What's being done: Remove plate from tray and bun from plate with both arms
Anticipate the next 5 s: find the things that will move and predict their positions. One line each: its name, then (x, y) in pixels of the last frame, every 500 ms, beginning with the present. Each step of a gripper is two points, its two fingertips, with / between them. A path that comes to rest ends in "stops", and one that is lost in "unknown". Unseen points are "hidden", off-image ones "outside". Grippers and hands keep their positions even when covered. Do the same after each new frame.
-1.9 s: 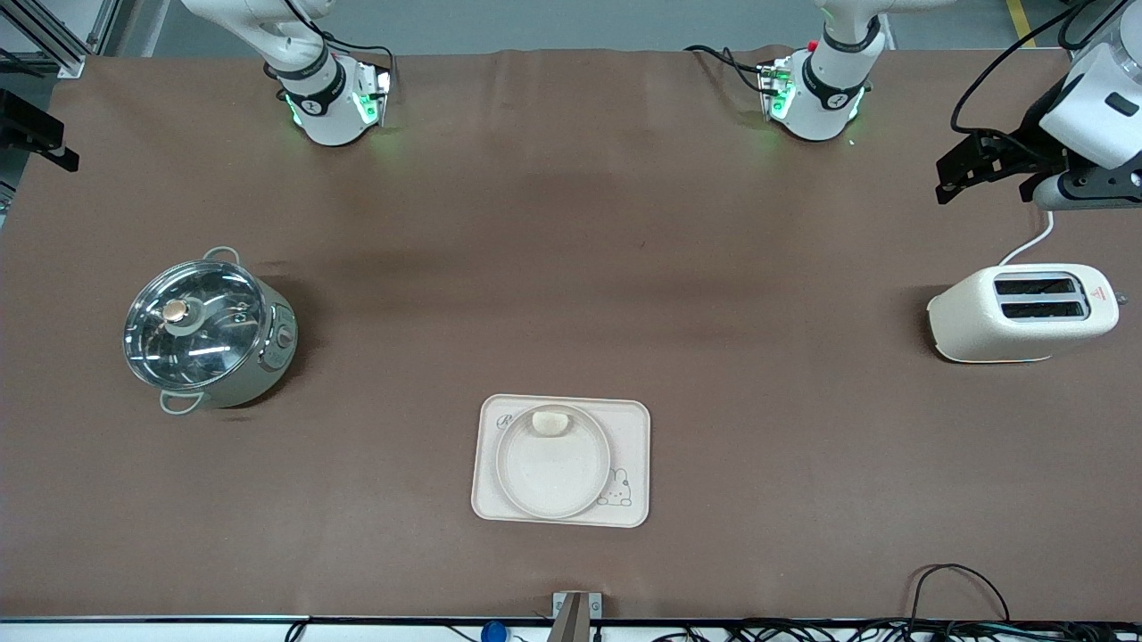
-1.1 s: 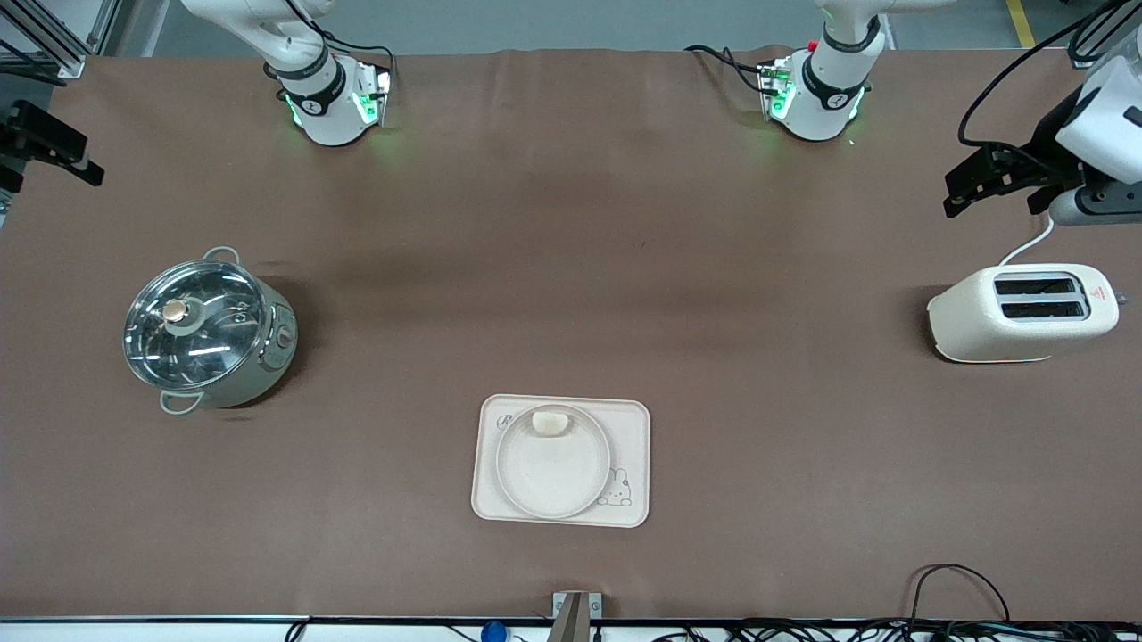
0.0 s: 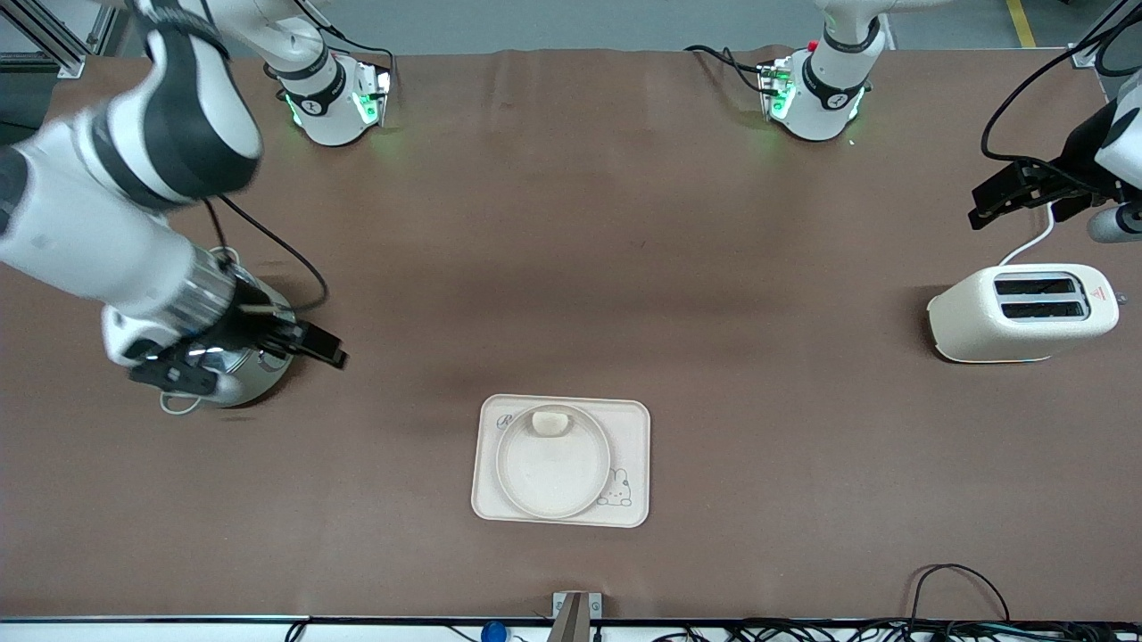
round cream plate: (553, 460) (553, 460) (553, 460) (553, 460) (552, 462) (554, 469) (563, 475) (568, 432) (571, 373) (574, 336) (573, 325)
small white bun: (551, 423) (551, 423) (551, 423) (551, 423) (550, 424) (555, 429) (566, 433) (570, 390) (571, 334) (573, 302) (571, 291)
robot's left gripper: (975, 223)/(1051, 216) (979, 226)/(1055, 218) (965, 230)/(1041, 224) (962, 237)/(1038, 231) (966, 237)/(1043, 232) (968, 238)/(1045, 232) (973, 238)/(1049, 232) (974, 238)/(1051, 232) (975, 239)/(1051, 232) (969, 238)/(1045, 233) (899, 257)/(972, 253)
robot's right gripper: (283, 351)/(337, 359) (402, 419)/(448, 430) (441, 455)/(485, 466) (483, 457)/(518, 463) (490, 465)/(504, 466) (497, 468)/(499, 468) (505, 472)/(507, 473) (509, 434)/(511, 434) (517, 371)/(519, 371) (523, 339)/(525, 338) (519, 327)/(525, 327)

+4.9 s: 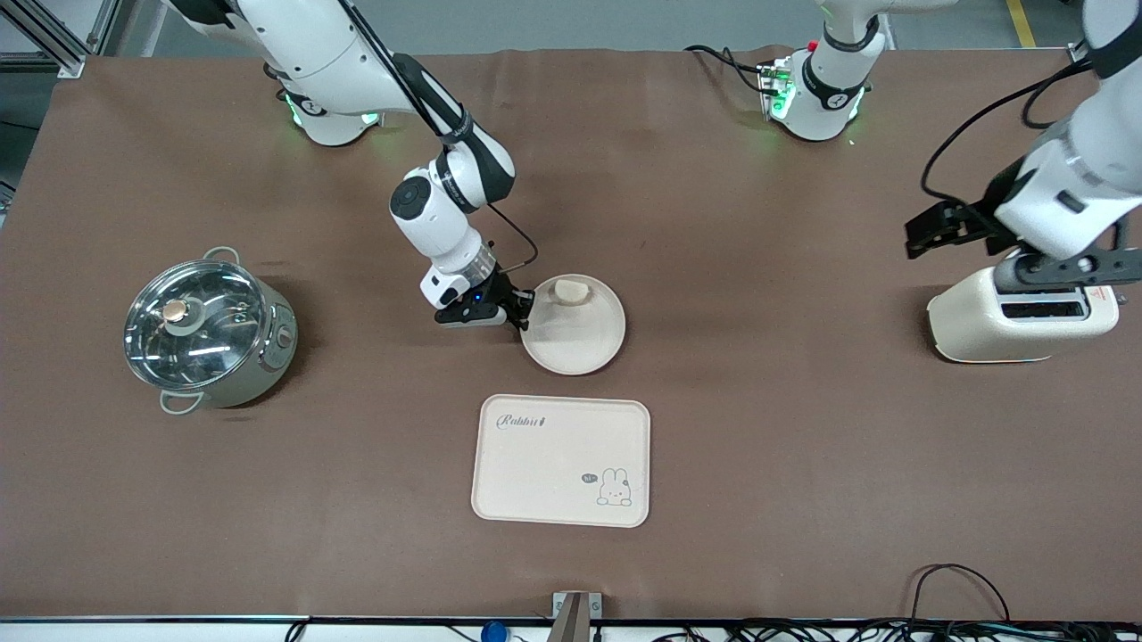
small white bun: (571, 291) (571, 291) (571, 291) hidden hidden hidden hidden hidden hidden hidden (776, 392)
robot's left gripper: (911, 253)/(985, 249) (796, 292)/(864, 285) (694, 309)/(754, 297) (617, 316)/(667, 296) (571, 324)/(607, 294) (558, 316)/(586, 282) (562, 311)/(581, 285) (570, 305)/(574, 300) (659, 364)/(662, 357) (752, 390)/(754, 384) (779, 409)/(786, 395)
robot's right gripper: (521, 327)/(524, 327) (498, 327)/(529, 327) (445, 269)/(487, 271) (315, 260)/(364, 262) (119, 284)/(179, 287) (33, 251)/(108, 257) (48, 256)/(122, 261) (15, 246)/(90, 253) (12, 224)/(87, 230) (21, 230)/(99, 234) (30, 231)/(107, 234)

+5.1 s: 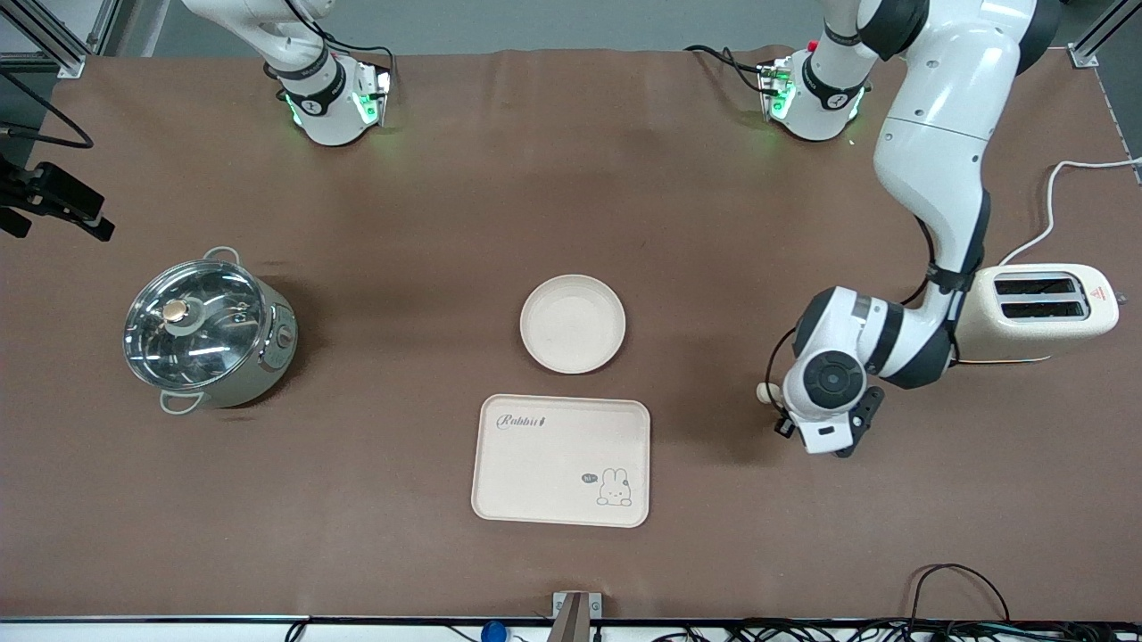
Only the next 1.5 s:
robot's left gripper: (789, 416)/(802, 393) (781, 422)/(813, 381) (885, 370)/(943, 337) (983, 248)/(1063, 237)

